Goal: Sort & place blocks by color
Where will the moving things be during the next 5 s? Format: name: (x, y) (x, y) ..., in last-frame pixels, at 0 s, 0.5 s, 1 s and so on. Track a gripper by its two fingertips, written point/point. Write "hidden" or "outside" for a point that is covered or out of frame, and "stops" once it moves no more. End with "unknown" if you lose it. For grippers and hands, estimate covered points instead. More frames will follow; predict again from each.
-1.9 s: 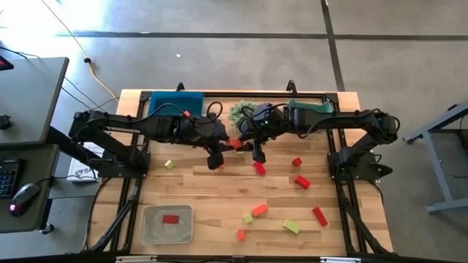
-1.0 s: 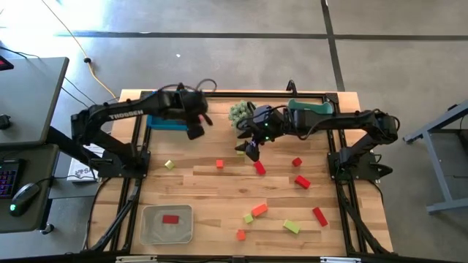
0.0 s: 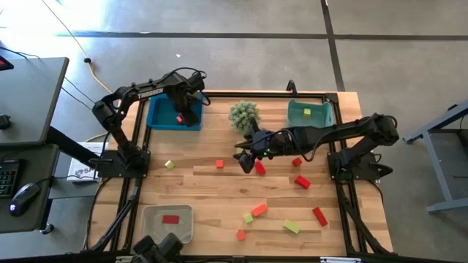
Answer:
robot's left gripper: (183, 114)/(185, 118) (183, 112)/(187, 118) (184, 112)/(189, 119) (191, 117)/(195, 124) (199, 134)/(203, 143) (200, 142)/(204, 150) stops
robot's right gripper: (234, 157)/(240, 149) (233, 181)/(238, 171) (245, 203)/(251, 194) (269, 219)/(277, 210) (286, 229)/(292, 218) (291, 233)/(296, 222) (292, 234)/(295, 226) (287, 228)/(289, 224) (259, 199)/(262, 196) (266, 159)/(269, 155) (279, 131)/(281, 127)

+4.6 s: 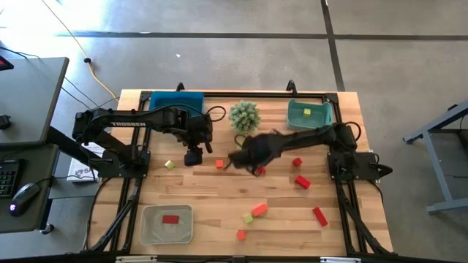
robot's left gripper: (202, 144)/(202, 153) (203, 143)/(204, 153) (216, 140)/(217, 150) (218, 144)/(219, 154) (218, 151)/(218, 160) (219, 155)/(218, 165) (220, 158)/(219, 167) (220, 161)/(220, 169) (221, 157)/(220, 161) (206, 117)/(207, 122) (181, 101)/(183, 104)
robot's right gripper: (265, 152)/(268, 148) (287, 128)/(289, 124) (303, 116)/(307, 114) (301, 110)/(305, 108) (299, 111)/(305, 107) (294, 107)/(302, 102) (293, 106)/(301, 101) (293, 106)/(300, 101) (291, 107)/(299, 102) (281, 106)/(288, 102) (269, 125)/(276, 121)

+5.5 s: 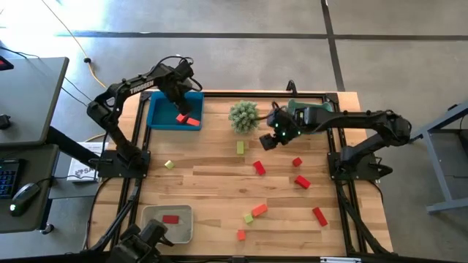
red rectangular block: (302, 182) (302, 182) (302, 182) (302, 182) hidden hidden (263, 161) (257, 157) (249, 151) (245, 148) (238, 148)
robot's left gripper: (177, 103)/(180, 107) (175, 103)/(180, 109) (175, 104)/(181, 111) (186, 103)/(191, 111) (200, 93)/(205, 102) (204, 97)/(208, 106) (216, 113)/(216, 123) (230, 128)/(228, 139) (239, 141)/(238, 152) (242, 142)/(241, 152) (244, 142)/(243, 148)
robot's right gripper: (265, 145)/(273, 142) (274, 159)/(284, 156) (295, 171)/(304, 165) (298, 181)/(306, 174) (304, 187)/(310, 180) (298, 188)/(300, 185) (271, 177)/(274, 174) (256, 162)/(258, 159) (250, 158)/(251, 154) (244, 154)/(245, 149) (243, 151)/(244, 146)

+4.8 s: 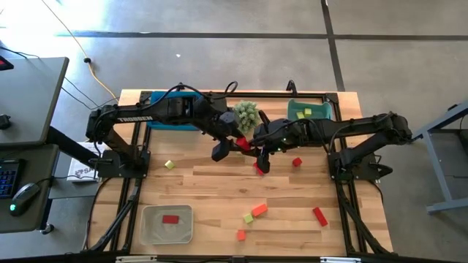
red rectangular block: (244, 144) (229, 155) (215, 167) hidden hidden hidden (184, 216) stops
robot's left gripper: (245, 140)/(244, 150) (244, 142)/(243, 147) (219, 157)/(219, 162) (192, 186)/(191, 192) (171, 209)/(170, 215) (167, 208)/(167, 217) (170, 205)/(170, 213) (180, 182)/(180, 190) (188, 153)/(189, 160) (189, 146)/(190, 153) (189, 145)/(190, 153)
robot's right gripper: (243, 152)/(244, 147) (243, 151)/(244, 147) (245, 156)/(248, 142) (247, 152)/(251, 139) (247, 150)/(251, 137) (248, 150)/(251, 137) (252, 151)/(256, 138) (258, 167)/(259, 154) (263, 190)/(259, 175) (266, 207)/(262, 193) (265, 216)/(261, 203)

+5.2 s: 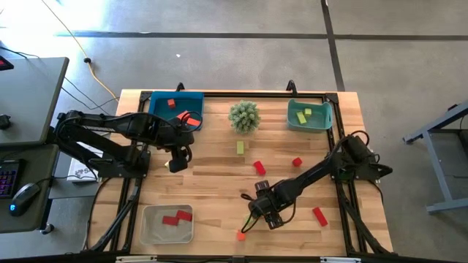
robot's left gripper: (189, 146)/(190, 153) (189, 145)/(190, 153) (191, 130)/(193, 137) (197, 119)/(199, 124) (201, 107)/(205, 111) (207, 112)/(211, 113) (217, 114)/(220, 115) (218, 114)/(221, 115) (219, 114)/(220, 114) (210, 117)/(211, 118) (190, 111)/(190, 112)
robot's right gripper: (264, 215)/(260, 202) (262, 211)/(261, 206) (257, 204)/(257, 199) (240, 177)/(242, 172) (231, 147)/(233, 142) (232, 125)/(233, 120) (230, 120)/(231, 115) (224, 118)/(225, 113) (223, 118)/(225, 112) (221, 125)/(226, 115) (224, 135)/(232, 129)

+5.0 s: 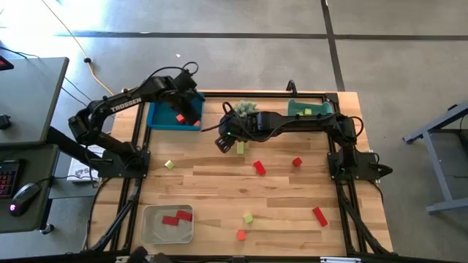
robot's left gripper: (190, 111)/(190, 112) (172, 102)/(173, 103) stops
robot's right gripper: (224, 135)/(232, 129) (226, 141)/(235, 137) (228, 147)/(238, 144) (233, 148)/(242, 146) (236, 149)/(246, 147) (238, 152)/(247, 151) (240, 153)/(244, 152) (234, 155)/(238, 153) (240, 140)/(244, 137) (251, 130)/(254, 127) (277, 127)/(281, 124)

